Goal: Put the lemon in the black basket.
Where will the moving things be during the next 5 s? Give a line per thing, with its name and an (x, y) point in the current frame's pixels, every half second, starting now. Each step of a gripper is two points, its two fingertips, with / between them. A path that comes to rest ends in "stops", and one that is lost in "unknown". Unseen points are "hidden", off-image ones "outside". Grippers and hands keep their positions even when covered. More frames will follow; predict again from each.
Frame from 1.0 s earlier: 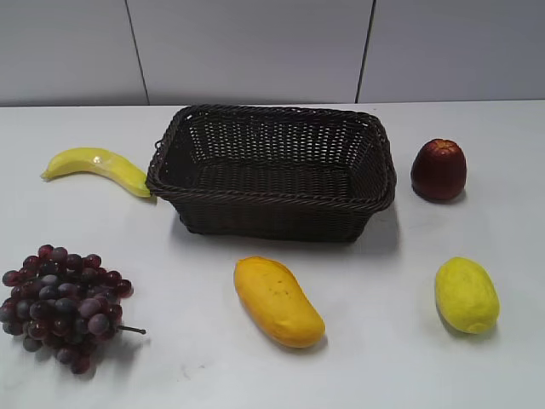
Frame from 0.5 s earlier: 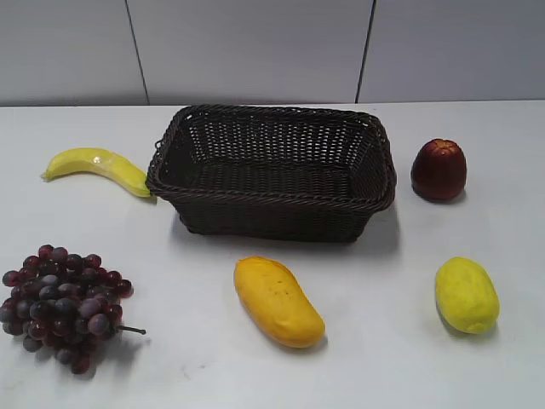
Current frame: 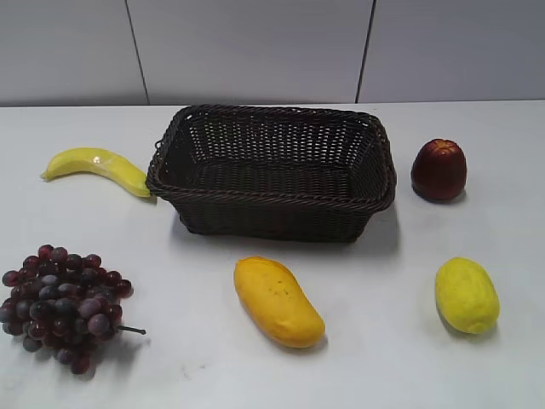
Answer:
yellow lemon: (467, 295) (467, 295) (467, 295) (467, 277) (401, 224) (319, 164) (248, 171) (214, 175) (207, 175) stops
robot's right gripper: outside outside (460, 279)/(514, 287) (443, 284)/(491, 291) (393, 120)/(436, 130) (278, 158)/(317, 152) (275, 159)/(315, 148) (347, 60)/(398, 44) (499, 123)/outside outside outside

